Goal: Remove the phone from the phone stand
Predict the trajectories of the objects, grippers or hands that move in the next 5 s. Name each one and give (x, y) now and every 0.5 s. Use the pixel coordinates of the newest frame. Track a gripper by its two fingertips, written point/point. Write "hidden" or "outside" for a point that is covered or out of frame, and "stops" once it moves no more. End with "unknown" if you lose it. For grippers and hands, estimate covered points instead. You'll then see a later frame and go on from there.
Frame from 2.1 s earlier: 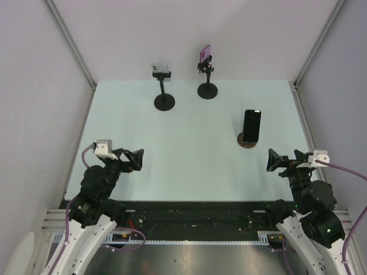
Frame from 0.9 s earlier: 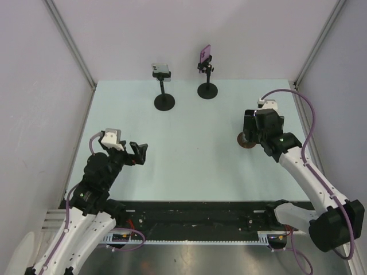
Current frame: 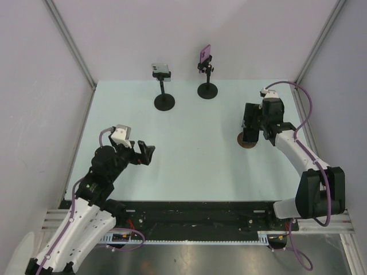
black phone: (252, 126) (252, 126) (252, 126) (249, 120) (241, 113) (216, 120) (209, 126) (194, 128) (146, 119) (122, 133) (117, 138)
robot's left gripper: (135, 142)/(154, 146) (137, 142)/(156, 147) (138, 142)/(156, 147) (139, 142)/(157, 147) (153, 136)/(169, 140) (186, 136)/(200, 142) (198, 139)/(203, 142) (195, 140)/(195, 140) (146, 127)/(146, 127) (123, 141)/(123, 141) (112, 146)/(117, 143)
robot's right gripper: (245, 121)/(264, 122) (241, 124)/(260, 124) (245, 124)/(260, 124) (246, 120)/(261, 121) (238, 108)/(253, 111) (203, 118)/(215, 123) (198, 125)/(209, 130) (197, 124)/(212, 129) (209, 124)/(227, 125) (215, 131)/(235, 128) (216, 135)/(236, 131)

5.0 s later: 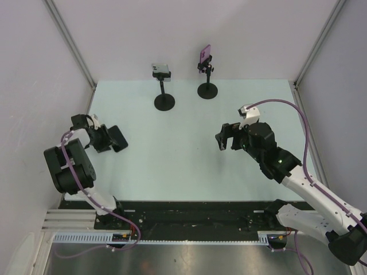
robot's left gripper: (111, 148)/(117, 144) (102, 151)/(117, 142) (104, 144)/(122, 138) (108, 145)/(125, 139) (109, 146)/(126, 140) (105, 149)/(123, 143) (101, 152)/(119, 146) (99, 154)/(116, 147) (107, 142)/(126, 136) (135, 140)/(154, 141) (135, 138)/(154, 140)
robot's right gripper: (217, 135)/(236, 131) (217, 135)/(237, 130) (218, 135)/(238, 129) (220, 137)/(240, 131) (221, 137)/(241, 131) (221, 137)/(241, 130) (221, 137)/(241, 130) (221, 137)/(242, 130) (233, 132)/(255, 131) (243, 135)/(263, 137) (243, 129)/(261, 129)

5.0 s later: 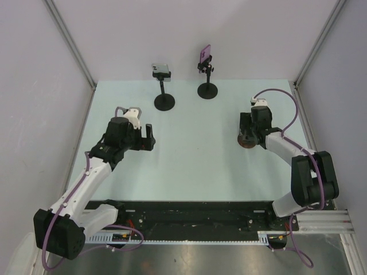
phone stand with round wooden base: (248, 135) (260, 130) (281, 119) (283, 116) (283, 116) (283, 116) hidden hidden hidden hidden hidden
silver-backed phone: (161, 72) (161, 72) (161, 72) (161, 72) (161, 72) (161, 72) (161, 72) (161, 72) (161, 72) (169, 79) (190, 99)
black clamp stand with round base: (163, 91) (163, 91) (163, 91) (163, 91) (163, 91) (163, 91) (163, 91) (163, 91) (163, 91) (170, 98) (189, 117)
robot's left gripper: (136, 138)/(155, 141) (137, 139)/(156, 141) (137, 140)/(155, 142) (137, 140)/(155, 143) (141, 124)/(160, 122) (147, 90)/(163, 81) (146, 69)/(164, 63) (151, 69)/(169, 68) (152, 67)/(170, 67) (157, 66)/(171, 68) (188, 88)/(198, 96)
robot's right gripper: (244, 129)/(261, 129) (254, 125)/(269, 123) (277, 114)/(290, 112) (276, 112)/(294, 110) (295, 83)/(317, 88) (253, 96)/(271, 100) (244, 113)/(261, 114) (238, 116)/(254, 116) stops

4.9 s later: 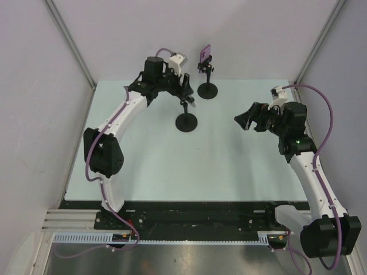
silver-backed phone: (187, 95) (210, 131) (209, 132) (209, 132) (209, 132) (207, 134) (206, 137) (206, 139) stops
black clamp stand with round base: (186, 113) (210, 151) (206, 149) (205, 148) (205, 148) (204, 150) (203, 153) stops
robot's left gripper: (183, 84)/(193, 91) (213, 119)/(215, 131) (212, 122)/(212, 137) (209, 115)/(210, 136) (184, 101)/(196, 121) (152, 124)/(172, 132) (151, 126)/(171, 133) (154, 128)/(174, 135) (158, 131)/(176, 138) (159, 134)/(177, 142) (164, 134)/(180, 143)
robot's right gripper: (236, 117)/(251, 117) (235, 119)/(251, 116) (231, 130)/(246, 122) (223, 144)/(236, 133) (209, 152)/(221, 139) (197, 157)/(209, 142) (191, 163)/(202, 148) (197, 140)/(213, 124) (195, 133)/(212, 119) (194, 138)/(209, 124) (197, 141)/(209, 130)

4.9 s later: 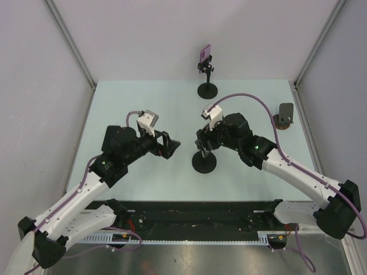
silver-backed phone: (206, 141) (209, 142) (208, 142) (207, 141) (206, 141) (204, 143) (204, 144) (203, 142) (201, 134) (195, 126) (190, 125)
robot's left gripper: (163, 133)/(180, 142) (178, 138)/(192, 151) (191, 142)/(202, 154) (199, 143)/(205, 150) (201, 145)/(202, 146) (199, 146)/(200, 148) (195, 145)/(198, 148) (187, 136)/(197, 149) (172, 126)/(185, 143) (178, 129)/(192, 147) (184, 131)/(184, 132)
robot's right gripper: (196, 141)/(209, 129) (198, 141)/(211, 131) (198, 139)/(213, 131) (197, 138)/(212, 130) (197, 138)/(211, 130) (197, 140)/(210, 131) (197, 144)/(208, 134) (194, 144)/(204, 133) (192, 132)/(203, 122) (188, 121)/(200, 116) (181, 121)/(193, 117)

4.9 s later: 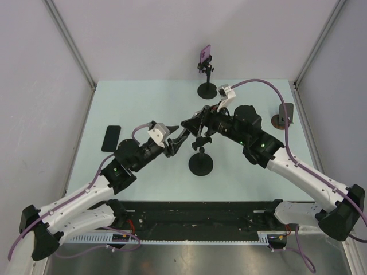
silver-backed phone: (190, 125) (185, 126) (158, 128) (140, 132) (137, 135) (133, 138) (132, 140) stops
robot's left gripper: (180, 127)/(187, 135) (182, 131)/(182, 131) (150, 128)/(150, 128) (137, 141)/(137, 140) (129, 144)/(129, 144) (126, 146)/(130, 144) (123, 144)/(137, 139) (144, 139)/(159, 136) (143, 142)/(159, 139) (136, 142)/(153, 139) (137, 140)/(154, 137)
robot's right gripper: (182, 122)/(194, 118) (182, 120)/(195, 116) (202, 114)/(220, 108) (209, 123)/(226, 115) (208, 129)/(225, 120) stops

